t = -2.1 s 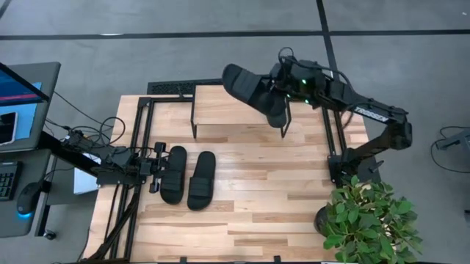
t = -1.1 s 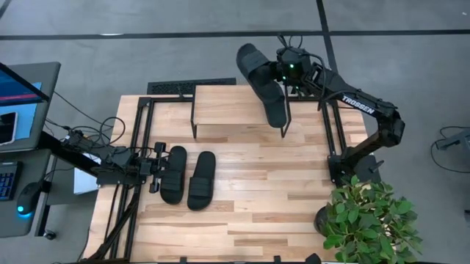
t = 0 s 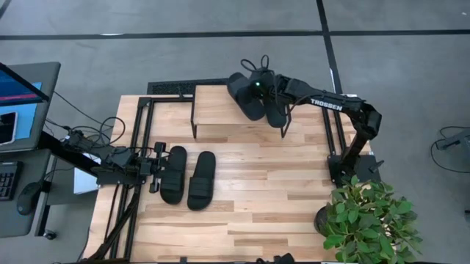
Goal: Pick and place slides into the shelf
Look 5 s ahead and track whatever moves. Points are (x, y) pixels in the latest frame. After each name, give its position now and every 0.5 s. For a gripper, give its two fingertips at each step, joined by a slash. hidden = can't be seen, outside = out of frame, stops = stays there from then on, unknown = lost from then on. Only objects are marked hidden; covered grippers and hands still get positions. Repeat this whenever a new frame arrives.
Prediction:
black slide sandal: (246, 96) (250, 97) (252, 98) (250, 99) (250, 101) stops
robot's right gripper: (252, 86)/(252, 86) (256, 88)/(256, 88) (260, 89)/(260, 89) (258, 91)/(258, 91) stops

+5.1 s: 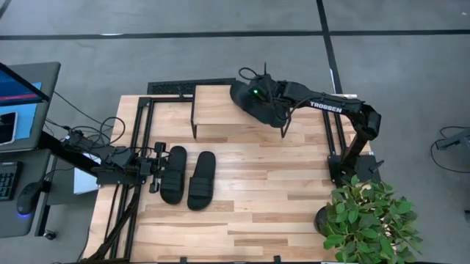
robot's right gripper: (252, 96)/(261, 94) (255, 103)/(263, 100) (253, 108)/(260, 105) (250, 112)/(256, 108) (250, 120)/(250, 120) (262, 131)/(262, 131) (265, 148)/(265, 148) (256, 154)/(256, 154) (254, 161)/(254, 161) (253, 150)/(253, 150) (257, 144)/(257, 144)

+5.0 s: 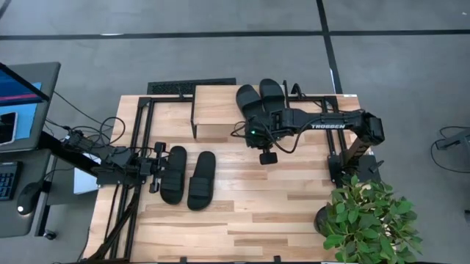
robot's left gripper: (181, 171)/(181, 171) (181, 171)/(181, 171) (181, 171)/(181, 171) (181, 171)/(181, 171) (181, 171)/(181, 171) (181, 171)/(181, 171) (181, 171)/(181, 171) (181, 171)/(181, 171) (162, 151)/(162, 151) (172, 124)/(172, 124) (215, 91)/(215, 91)
robot's right gripper: (257, 144)/(257, 144) (256, 137)/(256, 137) (254, 131)/(254, 131) (253, 126)/(253, 126) (249, 129)/(249, 129) (248, 86)/(248, 86) (272, 90)/(272, 90) (290, 99)/(290, 99) (288, 111)/(288, 111) (288, 112)/(288, 112) (284, 119)/(284, 119)

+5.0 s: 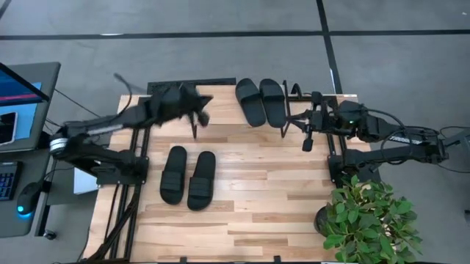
robot's left gripper: (212, 94)/(212, 94) (217, 74)/(217, 74) (222, 82)/(222, 82) (228, 79)/(228, 79) (233, 80)/(233, 80) (233, 87)/(233, 87) (237, 85)/(237, 85) (241, 79)/(241, 79) (248, 77)/(248, 77) (250, 76)/(250, 76) (241, 82)/(241, 82)
robot's right gripper: (284, 118)/(284, 118) (291, 115)/(291, 115) (295, 112)/(295, 112) stops

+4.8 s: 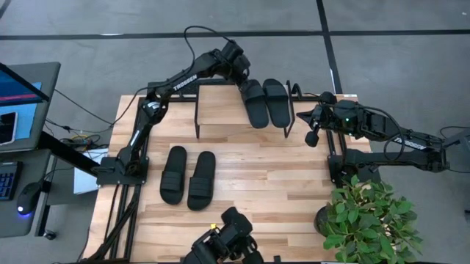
robot's left gripper: (249, 80)/(249, 80) (240, 84)/(240, 84) (252, 83)/(252, 83) (255, 82)/(255, 82) (250, 78)/(250, 78) (233, 88)/(233, 88) (237, 95)/(237, 95) (244, 99)/(244, 99) (246, 98)/(246, 98) (246, 93)/(246, 93) (245, 92)/(245, 92)

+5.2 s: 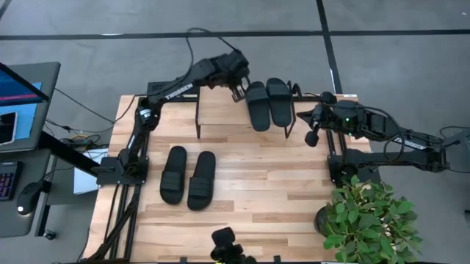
robot's left gripper: (239, 79)/(239, 79) (242, 73)/(242, 73) (242, 104)/(242, 104) (209, 127)/(209, 127) (204, 128)/(204, 128) (203, 122)/(203, 122) (200, 119)/(200, 119) (195, 119)/(195, 119) (182, 134)/(182, 134) (185, 153)/(185, 153) (169, 168)/(169, 168)
robot's right gripper: (297, 114)/(297, 114) (293, 123)/(293, 123) (294, 139)/(294, 139) (292, 156)/(292, 156) (284, 163)/(284, 163) (278, 163)/(278, 163) (277, 159)/(277, 159) stops

